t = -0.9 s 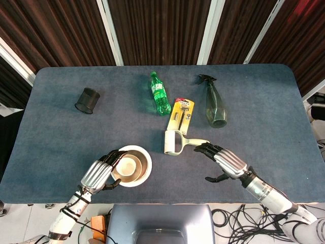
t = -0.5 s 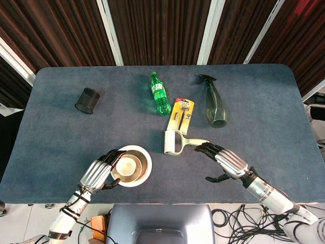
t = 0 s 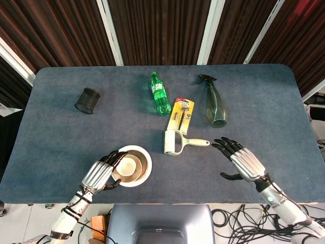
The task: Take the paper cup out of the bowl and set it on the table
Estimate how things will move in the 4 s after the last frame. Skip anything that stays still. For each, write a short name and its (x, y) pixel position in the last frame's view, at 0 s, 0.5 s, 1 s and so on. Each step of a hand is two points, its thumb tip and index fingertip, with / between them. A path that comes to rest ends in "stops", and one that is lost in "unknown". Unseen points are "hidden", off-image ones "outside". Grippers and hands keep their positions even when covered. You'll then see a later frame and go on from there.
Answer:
white paper cup: (126, 167) (126, 167) (126, 167) (125, 168) (110, 166) (90, 166) (80, 168) stops
left robot hand: (121, 179)/(128, 152) (125, 181)/(134, 155) (131, 178)/(138, 151) (128, 176)/(134, 155) (114, 173)/(119, 152) (96, 172)/(100, 151) (87, 176)/(91, 153) (78, 179)/(80, 151) (52, 182)/(49, 153)
right robot hand: (220, 174)/(211, 144) (265, 186)/(266, 151) (265, 196)/(262, 162) (264, 198)/(261, 164) (263, 200)/(258, 167) (260, 203)/(255, 169) (260, 205)/(253, 172) (261, 204)/(254, 170) (265, 200)/(261, 166)

